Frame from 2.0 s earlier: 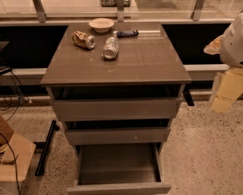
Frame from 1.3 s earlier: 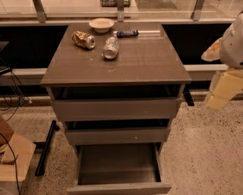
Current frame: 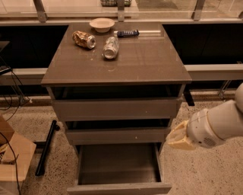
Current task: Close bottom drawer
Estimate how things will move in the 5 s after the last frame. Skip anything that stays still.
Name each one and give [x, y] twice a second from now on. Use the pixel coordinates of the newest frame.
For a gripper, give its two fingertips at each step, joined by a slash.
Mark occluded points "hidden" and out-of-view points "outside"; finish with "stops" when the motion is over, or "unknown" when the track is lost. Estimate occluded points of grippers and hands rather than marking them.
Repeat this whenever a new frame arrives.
robot gripper with yellow fingers: [166, 139]/[168, 144] [166, 141]/[167, 145] [165, 148]/[166, 152] [163, 157]/[163, 162] [162, 166]/[161, 172] [162, 172]/[161, 177] [159, 177]/[159, 179] [152, 179]/[152, 182] [146, 183]/[146, 186] [143, 187]/[143, 190] [143, 189]/[143, 191]

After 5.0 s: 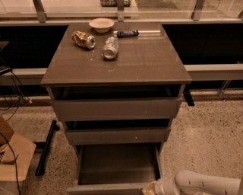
grey bottom drawer: [119, 169] [119, 169] [119, 169] [119, 168] [119, 164] [119, 160] [119, 156] [119, 155] [119, 154] stops
robot gripper with yellow fingers: [143, 189]/[143, 191] [143, 189]/[142, 191] [142, 190]/[141, 192] [140, 188]/[140, 191] [138, 182]/[138, 185] [136, 176]/[136, 178] [134, 169]/[134, 172] [135, 169]/[134, 171] [133, 165]/[133, 168] [132, 162]/[130, 166] [133, 160]/[128, 166]

